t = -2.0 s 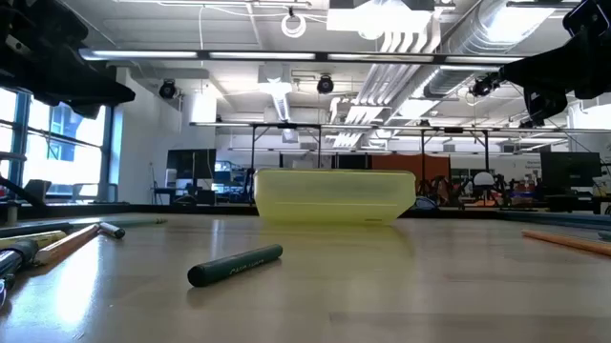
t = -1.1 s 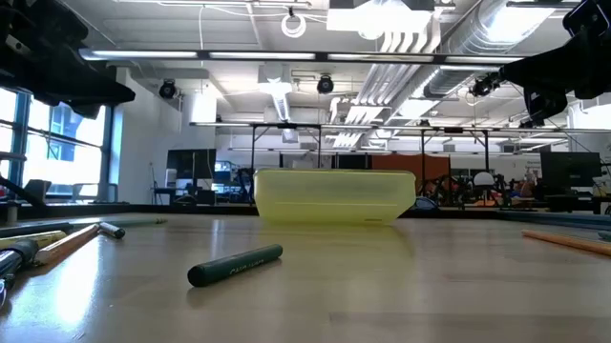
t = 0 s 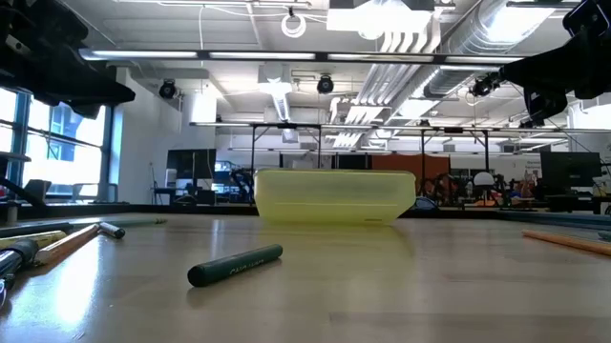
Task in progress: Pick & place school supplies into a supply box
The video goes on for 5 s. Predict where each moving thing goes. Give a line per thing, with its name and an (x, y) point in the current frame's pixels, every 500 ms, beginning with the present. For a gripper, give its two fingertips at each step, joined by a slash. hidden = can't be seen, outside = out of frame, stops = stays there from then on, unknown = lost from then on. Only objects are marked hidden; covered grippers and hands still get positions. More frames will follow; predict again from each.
robot's left gripper: (132, 98)/(128, 95) (132, 98)/(128, 95) (132, 98)/(128, 95) (132, 98)/(128, 95) (134, 98)/(130, 95) (147, 61)/(146, 58) (146, 48)/(147, 46) (146, 49)/(147, 47) (146, 50)/(147, 46) (146, 52)/(147, 49) (146, 57)/(147, 55)
robot's right gripper: (505, 71)/(505, 71) (505, 71)/(505, 71) (505, 71)/(505, 71) (505, 71)/(505, 71) (505, 71)/(505, 71) (504, 69)/(504, 69) outside outside outside/(504, 23) outside outside

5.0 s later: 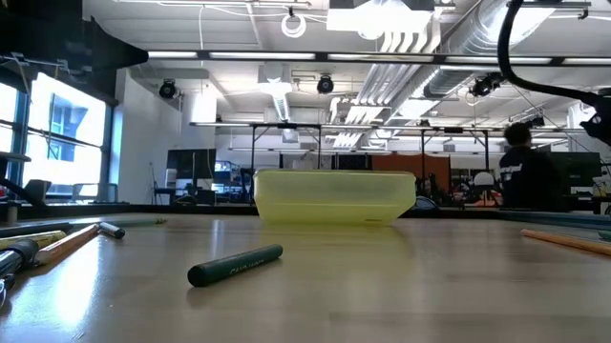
purple scissors: hidden hidden hidden hidden (412, 101) (372, 129) (341, 151) hidden hidden hidden hidden
orange pencil with red eraser: (571, 242) (571, 242) (571, 242) (572, 244) (528, 242) (519, 242) stops
black crayon: (607, 235) (607, 235) (607, 235) (603, 237) (548, 232) (519, 229) (507, 228) (512, 229) (517, 229) stops
robot's right gripper: outside outside outside outside (500, 120)/(500, 120) (348, 155)/(348, 155) (349, 162)/(349, 162) (365, 177)/(365, 177) (379, 217)/(379, 217) (355, 207)/(348, 201) (323, 197)/(319, 191)

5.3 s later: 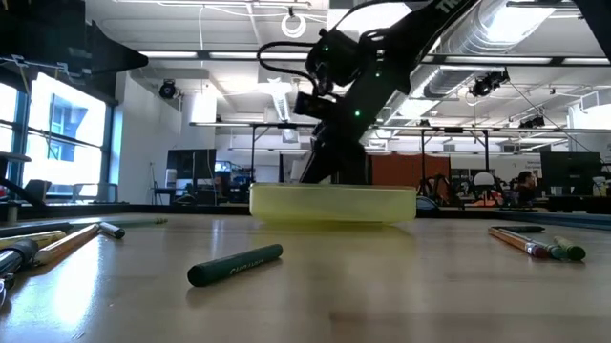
translucent yellow supply box: (333, 204) (337, 205) (344, 203) (352, 204) (355, 209) stops
robot's right gripper: (300, 189)/(299, 186) (307, 227)/(307, 222) (322, 210)/(323, 209) (361, 214)/(360, 213) (336, 209)/(335, 204) (353, 154)/(349, 154) (533, 130)/(521, 135) outside outside outside (515, 186)/(517, 187)

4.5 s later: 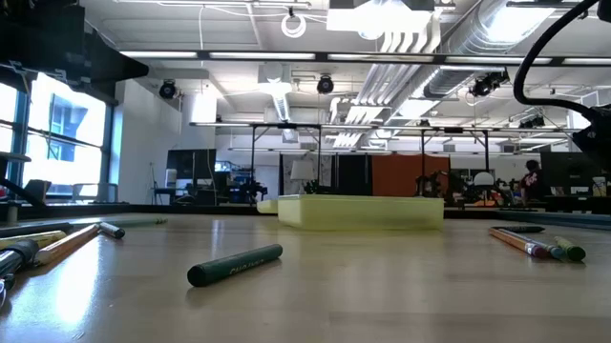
pink pen: hidden (556, 192) (363, 146) (373, 203) (364, 199) (360, 198) (374, 201) (380, 198) (381, 194) (354, 190) (327, 185)
robot's left gripper: (146, 71)/(147, 69) (146, 70)/(147, 67) (146, 68)/(147, 66) (146, 68)/(147, 66) (146, 68)/(147, 66) (147, 65)/(148, 62) (147, 66)/(148, 63) (147, 68)/(148, 65) (147, 68)/(148, 65) (146, 29)/(145, 24) (170, 43)/(170, 39)
robot's right gripper: outside (515, 186)/(517, 187) (339, 134)/(340, 134) (356, 199)/(355, 197) (350, 174)/(348, 169) (348, 201)/(347, 194) (353, 191)/(350, 178) (354, 189)/(353, 173) (369, 188)/(365, 171) (342, 192)/(345, 179) (301, 175)/(308, 166)

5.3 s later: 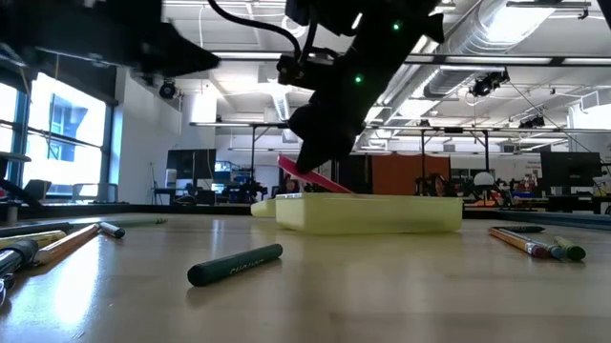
pink pen: (324, 182) (357, 188) (354, 185) (330, 192) (315, 196) (315, 196) hidden hidden hidden hidden hidden
robot's left gripper: (223, 64)/(225, 61) (306, 132)/(308, 130) (311, 167)/(313, 167) (307, 178)/(309, 178) (296, 140)/(298, 140) (304, 121)/(306, 121) (293, 135)/(295, 136) (184, 121)/(183, 123) (65, 144)/(63, 148) (69, 124)/(69, 126) (107, 131)/(108, 128)
robot's right gripper: (298, 172)/(304, 164) (331, 180)/(337, 171) (323, 175)/(330, 166) (317, 162)/(324, 152) (301, 140)/(309, 131) (311, 190)/(317, 188) (360, 190)/(361, 187) (341, 152)/(344, 147) (343, 151)/(346, 144) (321, 95)/(327, 90) (320, 78)/(325, 73)

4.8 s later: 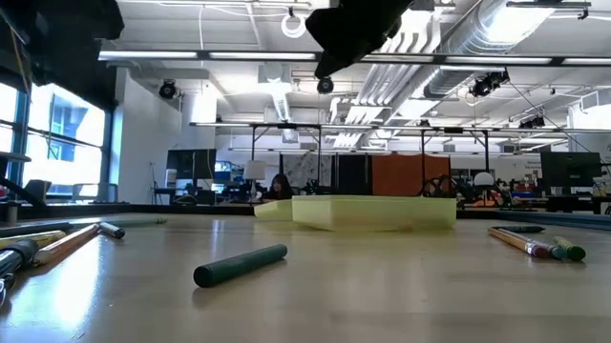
green pencil: (128, 223) (128, 223) (128, 223) (127, 223) (125, 223) (181, 206) (251, 185) (322, 164) (349, 181) (359, 196) hidden
robot's left gripper: (112, 113)/(114, 110) (120, 164)/(127, 163) (134, 213)/(149, 214) (142, 233)/(160, 235) (153, 233)/(155, 233) (166, 206)/(168, 205) (256, 134)/(257, 134) (375, 159)/(377, 158) (411, 176)/(416, 175) (403, 205)/(410, 206) (378, 156)/(388, 161)
robot's right gripper: (318, 75)/(324, 71) (314, 70)/(318, 65) (303, 66)/(308, 62) (300, 70)/(305, 66) (304, 68)/(308, 63) (311, 55)/(315, 50) (373, 49)/(376, 45) (446, 94)/(451, 94) (474, 74)/(479, 77) (459, 62)/(464, 68) (459, 62)/(465, 68)

